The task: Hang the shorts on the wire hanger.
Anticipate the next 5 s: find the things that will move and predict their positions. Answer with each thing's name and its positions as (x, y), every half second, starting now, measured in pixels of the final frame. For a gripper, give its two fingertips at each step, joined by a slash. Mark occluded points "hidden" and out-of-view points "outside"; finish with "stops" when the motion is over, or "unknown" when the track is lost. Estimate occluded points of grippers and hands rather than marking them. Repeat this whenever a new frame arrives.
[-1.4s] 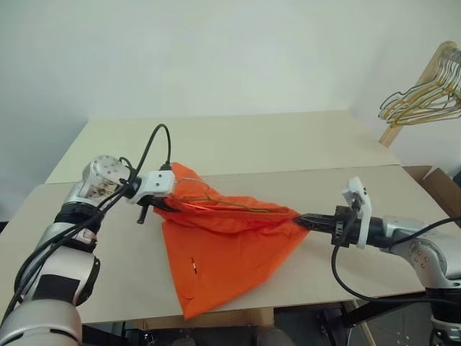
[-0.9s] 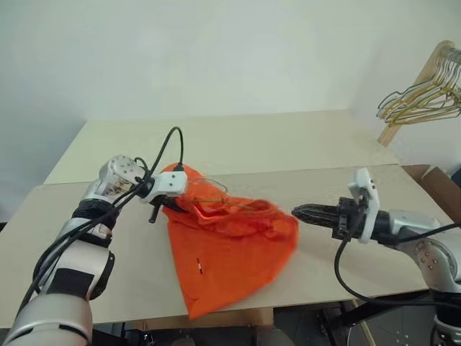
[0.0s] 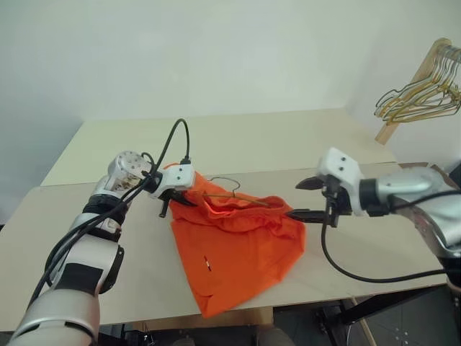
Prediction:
orange shorts: (233, 244) (236, 242) (238, 240) (248, 247) (280, 237) (351, 210) (411, 205) (416, 209) (420, 213) (421, 217) (422, 220)
gold wire hanger: (232, 202) (236, 195) (239, 189) (261, 192) (331, 187) (435, 181) hidden hidden hidden hidden hidden
left gripper: (197, 203)/(197, 206) (201, 199)/(200, 203) (203, 198)/(202, 202) (205, 169)/(204, 193) (225, 125)/(234, 155) (246, 105)/(261, 135) (246, 99)/(259, 129) (244, 97)/(258, 128) (243, 95)/(256, 128) (241, 102)/(254, 134) (240, 107)/(254, 138)
right gripper: (295, 187)/(285, 213) (285, 194)/(280, 211) (273, 205)/(273, 210) (291, 226)/(290, 230) (331, 231)/(330, 234) (402, 223)/(401, 226) outside outside outside outside outside

